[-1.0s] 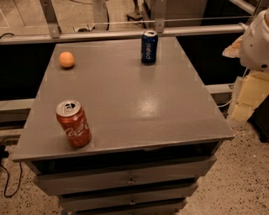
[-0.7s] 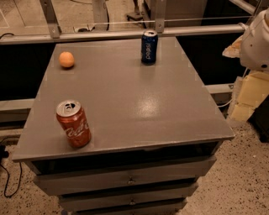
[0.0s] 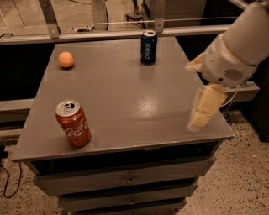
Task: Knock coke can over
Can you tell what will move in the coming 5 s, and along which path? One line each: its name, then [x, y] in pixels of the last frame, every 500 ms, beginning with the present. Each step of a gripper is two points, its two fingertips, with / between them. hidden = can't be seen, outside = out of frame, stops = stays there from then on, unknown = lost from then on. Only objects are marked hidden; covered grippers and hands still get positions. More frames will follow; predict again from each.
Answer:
red Coca-Cola can: [74, 124] [74, 124] [74, 124] [74, 124] [74, 124] [74, 120] [83, 107] [97, 96] [116, 89] [127, 95] [128, 96]
robot gripper: [193, 128]/[187, 68] [149, 140]/[147, 81] [116, 148]/[120, 89] [89, 153]/[101, 93] [69, 151]/[90, 93] [63, 135]/[80, 102] [72, 118]/[84, 96] [89, 107]/[99, 84] [110, 102]/[118, 77] [121, 107]/[126, 82] [123, 109]/[126, 84]

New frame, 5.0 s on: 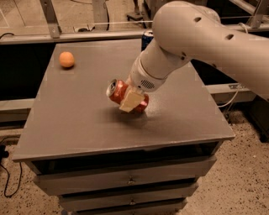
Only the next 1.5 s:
red Coca-Cola can: [128, 96] [126, 96] [118, 101] [111, 106]
robot gripper: [123, 109]/[126, 84] [121, 109]/[124, 84] [118, 112]/[124, 73] [115, 115]/[124, 61]

